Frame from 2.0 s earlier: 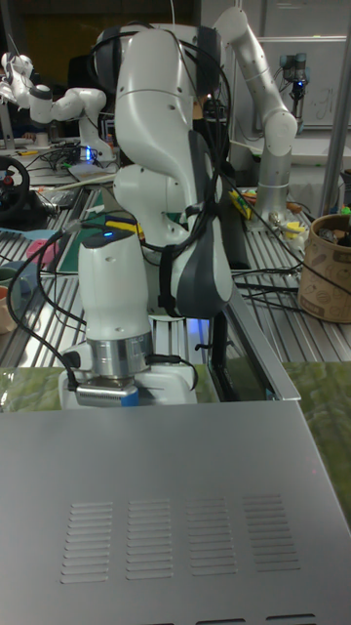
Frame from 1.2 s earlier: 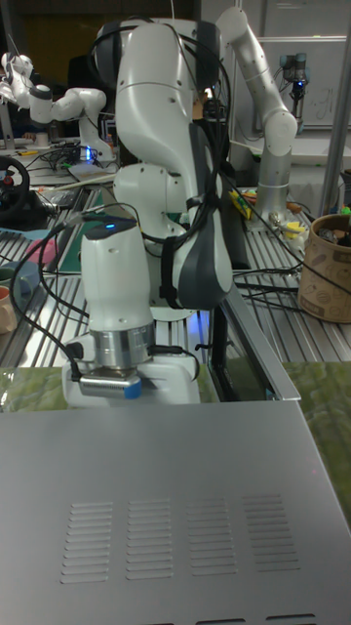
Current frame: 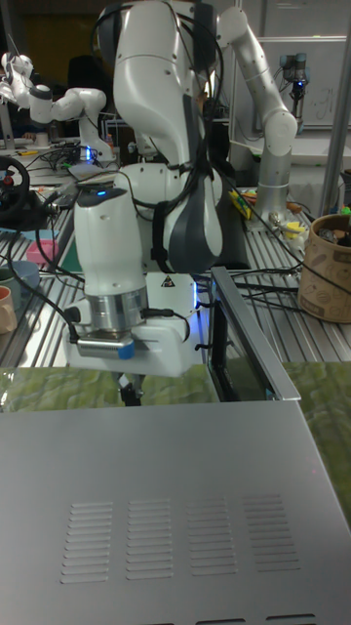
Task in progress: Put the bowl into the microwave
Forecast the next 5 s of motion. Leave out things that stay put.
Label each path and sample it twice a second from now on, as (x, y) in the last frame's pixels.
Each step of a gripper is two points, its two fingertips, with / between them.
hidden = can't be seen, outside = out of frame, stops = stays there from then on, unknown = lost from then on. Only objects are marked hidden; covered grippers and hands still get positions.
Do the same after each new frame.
robot gripper with black fingertips: (131, 411)/(137, 412) (133, 407)/(140, 408) (136, 403)/(143, 404) (140, 396)/(147, 397) (148, 379)/(154, 381) (155, 363)/(161, 364) (165, 347)/(171, 348) (177, 330)/(184, 331) (183, 326)/(190, 327) (195, 321)/(201, 321) (206, 316)/(213, 316)

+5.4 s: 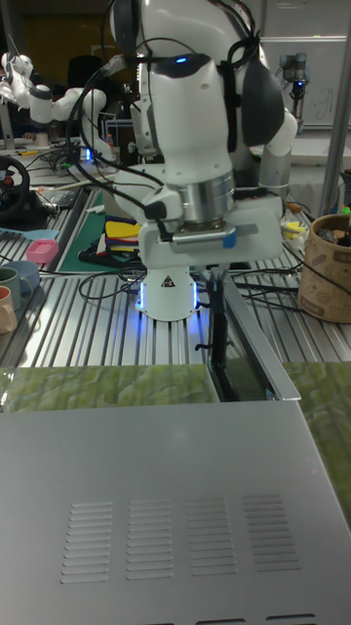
silver microwave door with dark window: (245, 367) (245, 367) (245, 367) (245, 367) (245, 367) (243, 367) (235, 369) (223, 373) (201, 382) (181, 396) (163, 415)
robot gripper with black fingertips: (216, 312)/(222, 311) (236, 309)/(242, 308) (251, 309)/(258, 308) (259, 313)/(266, 313) (265, 318)/(271, 318) (258, 325)/(265, 325) (252, 330)/(258, 331) (244, 337)/(251, 337) (234, 347)/(240, 348) (216, 357)/(223, 357) (189, 364)/(195, 364)

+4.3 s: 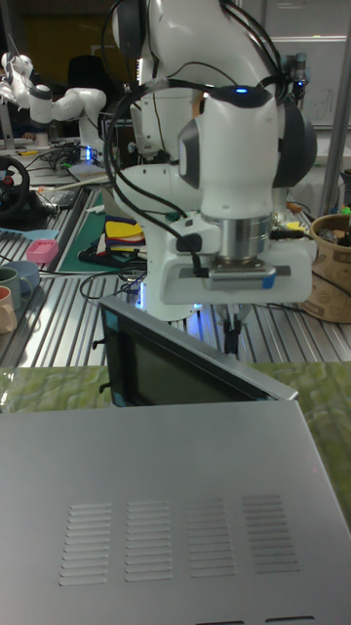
silver microwave door with dark window: (188, 388) (170, 407) (153, 427) (150, 431) (150, 431) (150, 431) (150, 431) (150, 431) (149, 432) (148, 435) (147, 438)
robot gripper with black fingertips: (228, 354)/(234, 354) (200, 361)/(206, 361) (172, 368)/(178, 368) (164, 370)/(171, 370) (161, 371)/(168, 371) (159, 371)/(166, 372) (144, 377)/(151, 378) (120, 386)/(128, 386) (100, 393)/(108, 394) (86, 399)/(94, 400) (72, 405)/(81, 406)

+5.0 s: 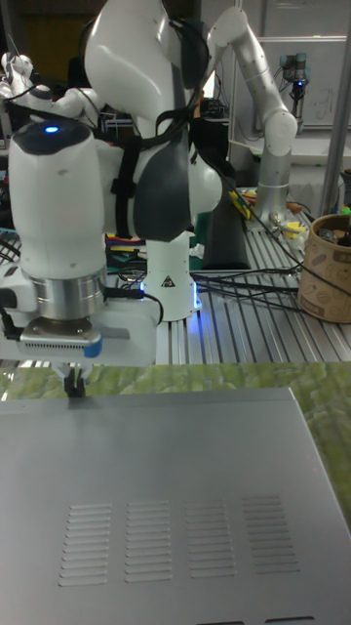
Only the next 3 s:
robot gripper with black fingertips: (72, 405)/(81, 406) (90, 396)/(98, 397) (108, 387)/(115, 387) (127, 368)/(135, 368) (148, 349)/(156, 349) (153, 347)/(160, 347) (158, 345)/(165, 345)

